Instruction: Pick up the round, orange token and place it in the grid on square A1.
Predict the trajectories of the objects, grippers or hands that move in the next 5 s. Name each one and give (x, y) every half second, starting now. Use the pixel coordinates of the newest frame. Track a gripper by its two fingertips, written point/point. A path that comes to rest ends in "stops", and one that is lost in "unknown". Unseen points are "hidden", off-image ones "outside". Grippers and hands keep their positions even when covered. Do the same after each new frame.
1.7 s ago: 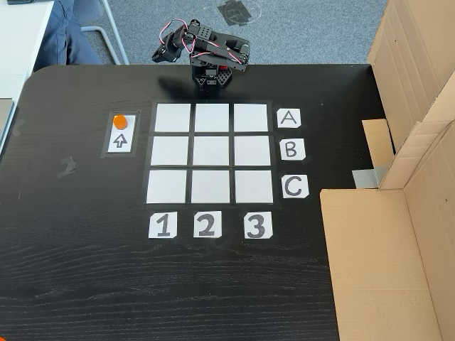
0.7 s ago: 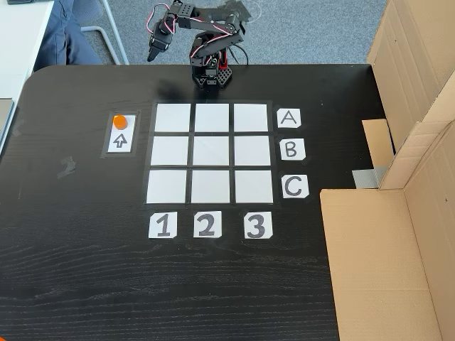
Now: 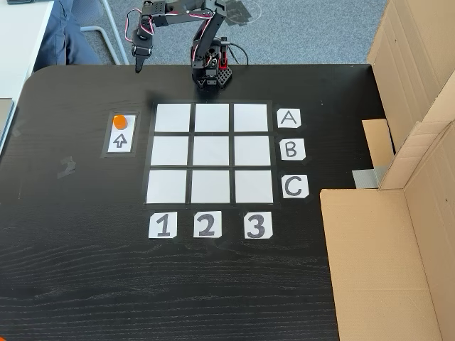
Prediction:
round orange token: (120, 122) (120, 122) (120, 122) (120, 122) (120, 122) (120, 122) (120, 122) (120, 122) (118, 120) (115, 118) (113, 111)
gripper: (137, 65)/(137, 72) (129, 78)/(129, 85) (122, 90)/(121, 100) (117, 97)/(116, 111) (117, 104)/(116, 119) (118, 111)/(117, 127) (119, 116)/(118, 131) (121, 118)/(120, 132) (121, 119)/(121, 127) (121, 119)/(121, 126) (113, 108)/(113, 116)

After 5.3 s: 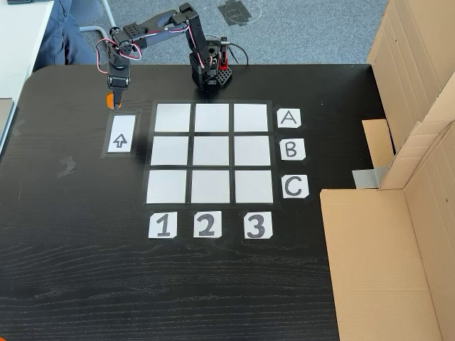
round orange token: (113, 101) (134, 88) (158, 89) (170, 97) (171, 105) (173, 109) stops
gripper: (116, 100)/(116, 107) (136, 88)/(138, 94) (160, 87)/(162, 94) (171, 95)/(174, 102) (172, 103)/(175, 110) (173, 108)/(177, 114) (173, 111)/(177, 118) (174, 111)/(177, 118) (174, 111)/(181, 123) (157, 106)/(162, 119) (123, 70)/(122, 81)

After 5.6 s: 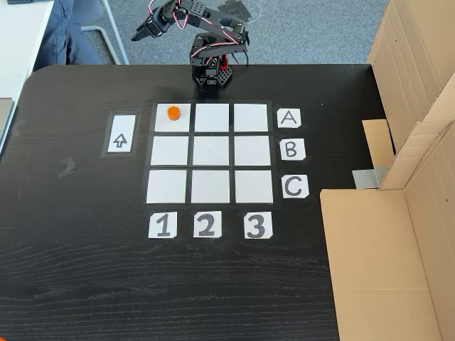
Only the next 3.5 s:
gripper: (136, 32)/(131, 39) (150, 54)/(148, 59) (154, 59)/(153, 60) stops

